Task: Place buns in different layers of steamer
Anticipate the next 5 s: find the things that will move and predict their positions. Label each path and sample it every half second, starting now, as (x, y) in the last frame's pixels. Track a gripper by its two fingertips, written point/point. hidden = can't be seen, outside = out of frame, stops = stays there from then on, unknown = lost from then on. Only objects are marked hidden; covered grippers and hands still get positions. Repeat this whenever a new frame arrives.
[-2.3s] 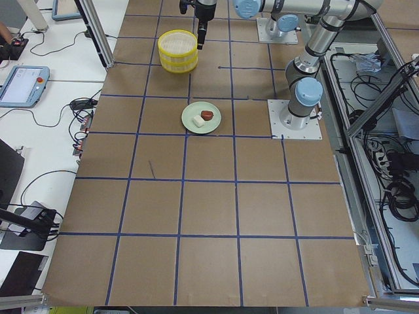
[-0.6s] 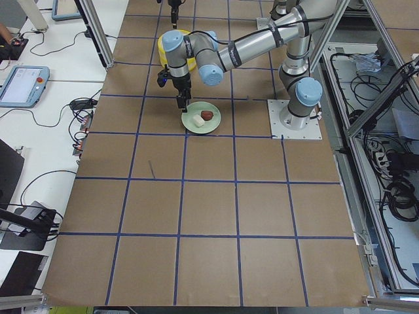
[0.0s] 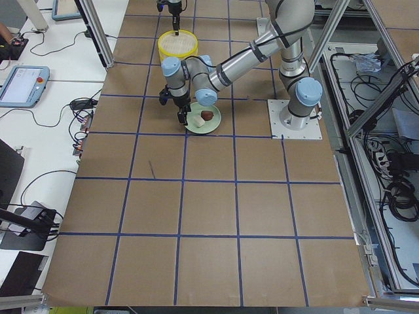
white bun: (198, 121) (198, 121) (199, 122) (198, 121) (189, 116) (182, 101) (177, 74) (172, 47) hidden hidden hidden
yellow steamer tier: (177, 46) (177, 46) (176, 36) (175, 25) (177, 17) (178, 13) (178, 13) (179, 14) (178, 21) (176, 28) (175, 36)
robot's left gripper: (186, 125)/(189, 113) (192, 128)/(194, 116) (196, 129)/(197, 117) (197, 127)/(197, 120) (191, 123)/(191, 122) (173, 96)/(173, 95) (166, 66)/(166, 64) (171, 43)/(171, 42) (175, 47)/(174, 38) (171, 57)/(173, 44) (184, 81)/(186, 69)
robot's right gripper: (177, 37)/(178, 32) (179, 37)/(179, 36) (178, 28)/(178, 27) (176, 15)/(176, 14) (176, 6)/(176, 6) (177, 4)/(177, 3) (178, 5)/(177, 4) (178, 5)/(178, 4) (178, 4)/(178, 4) (177, 10)/(177, 9) (179, 25)/(179, 24)

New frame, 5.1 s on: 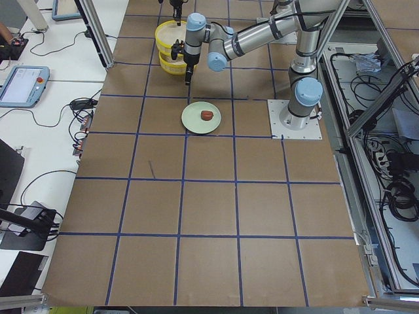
brown bun: (207, 115) (207, 115) (207, 115) (207, 115) (202, 106) (194, 90) (185, 75) (178, 60) (172, 46) (170, 47) (169, 50)
yellow steamer tier: (175, 37) (175, 42) (176, 45) (176, 46) stops
robot's left gripper: (188, 86)/(190, 74) (202, 107)/(204, 96) (206, 118)/(208, 107) (206, 119)/(208, 110) (202, 114)/(203, 113) (188, 98)/(188, 97) (181, 71)/(181, 71) (180, 57)/(180, 56) (173, 46)/(173, 45) (168, 44)/(168, 39) (170, 44)/(169, 28)
robot's right gripper: (179, 27)/(179, 26) (179, 33)/(180, 33) (180, 36)/(180, 35) (181, 36)/(181, 35) (181, 36)/(181, 35) (182, 37)/(182, 36) (180, 34)/(181, 28) (185, 2)/outside outside outside outside

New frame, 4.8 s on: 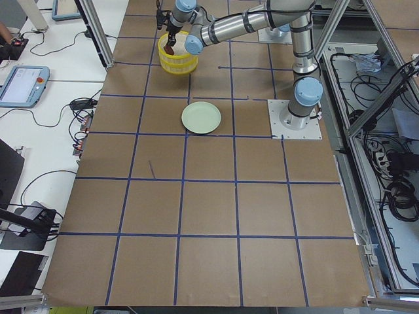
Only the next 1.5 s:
robot's left gripper: (168, 45)/(167, 32) (175, 43)/(175, 28) (196, 47)/(197, 34) (208, 47)/(210, 35)

